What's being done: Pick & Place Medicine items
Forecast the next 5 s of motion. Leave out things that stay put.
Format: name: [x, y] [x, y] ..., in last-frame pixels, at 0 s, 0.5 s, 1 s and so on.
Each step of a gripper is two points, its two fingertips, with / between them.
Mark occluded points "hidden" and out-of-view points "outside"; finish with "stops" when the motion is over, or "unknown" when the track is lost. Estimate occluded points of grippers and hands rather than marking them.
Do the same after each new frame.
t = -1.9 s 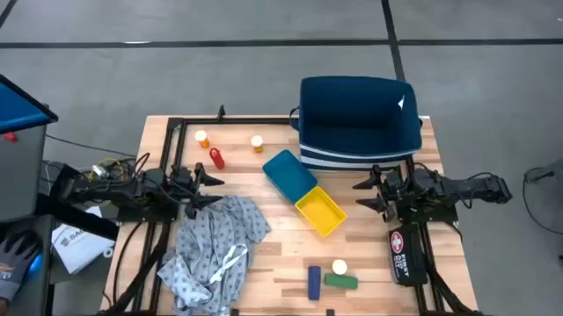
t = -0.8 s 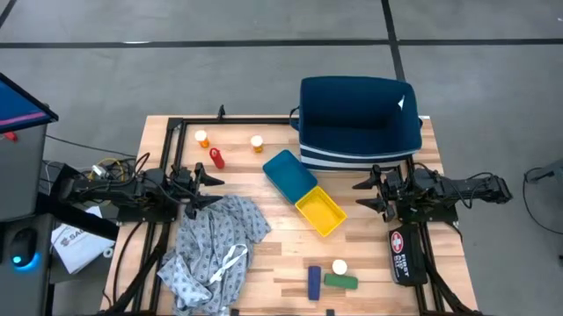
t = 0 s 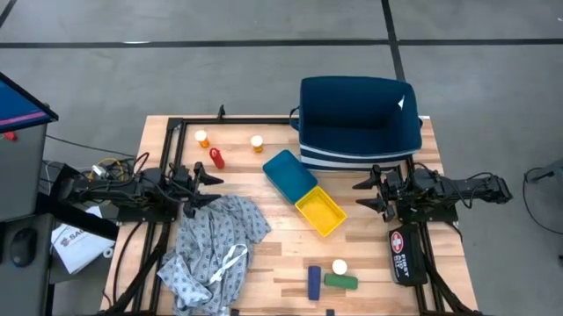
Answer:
robot's left gripper: [225, 182]/[222, 196] [223, 177]/[219, 179] [208, 149]/[201, 151] [215, 153]/[211, 156] [203, 143]/[195, 147] [201, 114]/[195, 135] [210, 150]/[204, 168] [183, 251]/[178, 268] [168, 282]/[183, 302] [189, 269]/[210, 282] [214, 240]/[236, 244]
robot's right gripper: [355, 199]/[352, 187] [355, 199]/[352, 187] [354, 198]/[352, 184] [368, 172]/[365, 161] [381, 155]/[372, 151] [386, 161]/[374, 159] [428, 156]/[411, 146] [414, 210]/[393, 206] [414, 207]/[395, 205] [424, 204]/[405, 202] [428, 201]/[408, 199]

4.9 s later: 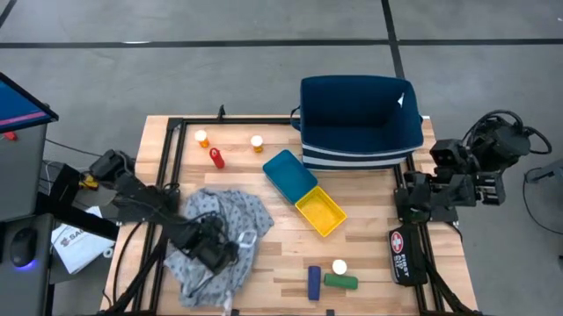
grey patterned hospital gown: [217, 246] [219, 243] [222, 240] [222, 241] [233, 258] [240, 237] [245, 226] [276, 179] [320, 126] [339, 98] [340, 87]
robot's left gripper: [209, 243]/[231, 249] [217, 240]/[238, 241] [213, 246]/[224, 248] [218, 246]/[219, 247] [223, 264]/[224, 265] [222, 238]/[222, 239] [212, 225]/[210, 226] [261, 159]/[260, 160] [319, 108]/[319, 109] [341, 87]/[342, 89] [343, 78]/[344, 80]
robot's right gripper: [428, 201]/[408, 199] [425, 196]/[406, 193] [423, 196]/[404, 192] [415, 202]/[397, 198] [415, 208]/[398, 203] [419, 202]/[404, 197] [419, 196]/[404, 190] [420, 195]/[405, 187] [418, 197]/[404, 187] [418, 196]/[404, 186] [415, 192]/[402, 182]

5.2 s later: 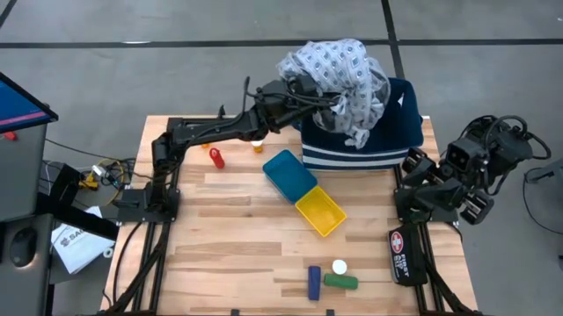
grey patterned hospital gown: [339, 88] [338, 95] [338, 100] [336, 106] [336, 110] stops
robot's left gripper: [345, 82]/[346, 84] [343, 91]/[345, 93] [340, 95]/[345, 102] [330, 104]/[338, 114] [328, 88]/[338, 100] [292, 69]/[305, 73] [295, 68]/[308, 66] [303, 74]/[314, 73] [319, 79]/[319, 79] [301, 64]/[310, 67] [297, 78]/[306, 81]

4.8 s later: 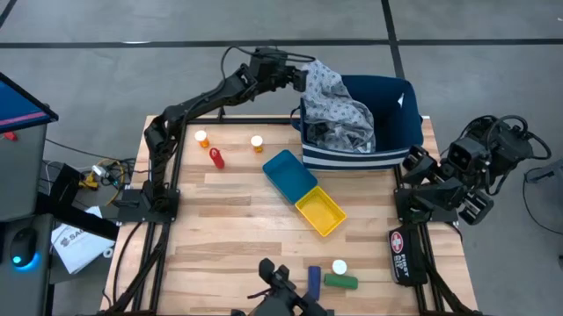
grey patterned hospital gown: [335, 111] [336, 111] [339, 113] [342, 122] [341, 124] stops
robot's left gripper: [295, 68]/[307, 72] [304, 77]/[306, 77] [321, 84]/[321, 84] [340, 110]/[340, 110] [349, 119]/[349, 119] [351, 103]/[357, 109] [305, 67]/[309, 85] [233, 138]/[234, 153] [208, 175]/[212, 188] [241, 179]/[251, 185] [239, 124]/[252, 130]
robot's right gripper: [415, 188]/[403, 178] [416, 187]/[404, 176] [415, 188]/[403, 177] [415, 189]/[402, 178] [415, 189]/[403, 178] [415, 189]/[403, 177] [398, 168]/[392, 157] [408, 161]/[400, 151] [411, 157]/[403, 147] stops

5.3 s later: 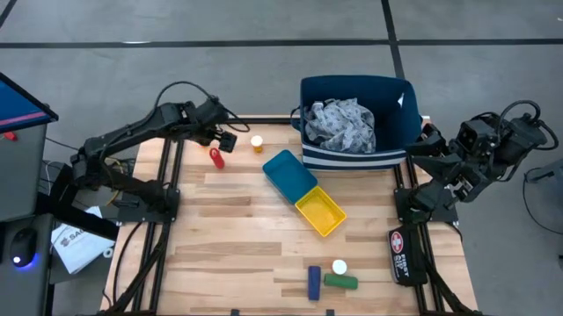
red bandage roll: [216, 158] [216, 158] [216, 158] [216, 158] [216, 158] [216, 158] [217, 158] [222, 157] [251, 143] [273, 152] [277, 160]
robot's left gripper: [210, 135]/[228, 142] [205, 146]/[227, 150] [204, 152]/[224, 152] [206, 153]/[224, 153] [208, 152]/[224, 152] [209, 152]/[221, 152] [210, 153]/[218, 153] [216, 153]/[220, 153] [241, 139]/[245, 140] [272, 146]/[275, 150] [272, 157]/[275, 161]

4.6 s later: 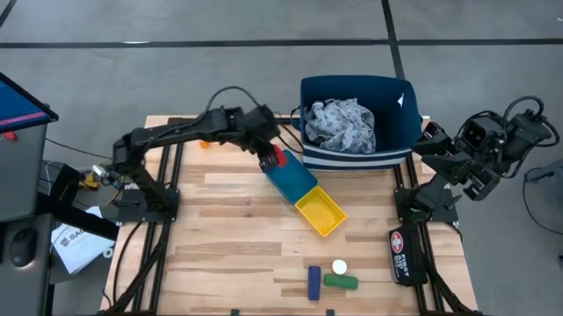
red bandage roll: [277, 155] [277, 161] [277, 166] [276, 167] [275, 168] [275, 168] [275, 168] [282, 167] stops
robot's left gripper: [272, 149]/[275, 153] [272, 157]/[275, 161] [271, 159]/[274, 163] [269, 160]/[272, 164] [271, 159]/[274, 163] [271, 158]/[274, 163] [270, 159]/[274, 165] [270, 158]/[277, 167] [270, 147]/[278, 156] [239, 155]/[247, 162] [250, 188]/[253, 199]
robot's right gripper: [421, 157]/[411, 147] [420, 159]/[410, 149] [419, 160]/[410, 149] [418, 161]/[409, 151] [418, 162]/[408, 152] [418, 162]/[408, 152] [418, 162]/[408, 152] [418, 162]/[408, 152] [418, 163]/[408, 152] [416, 171]/[406, 160] [393, 208]/[388, 203]

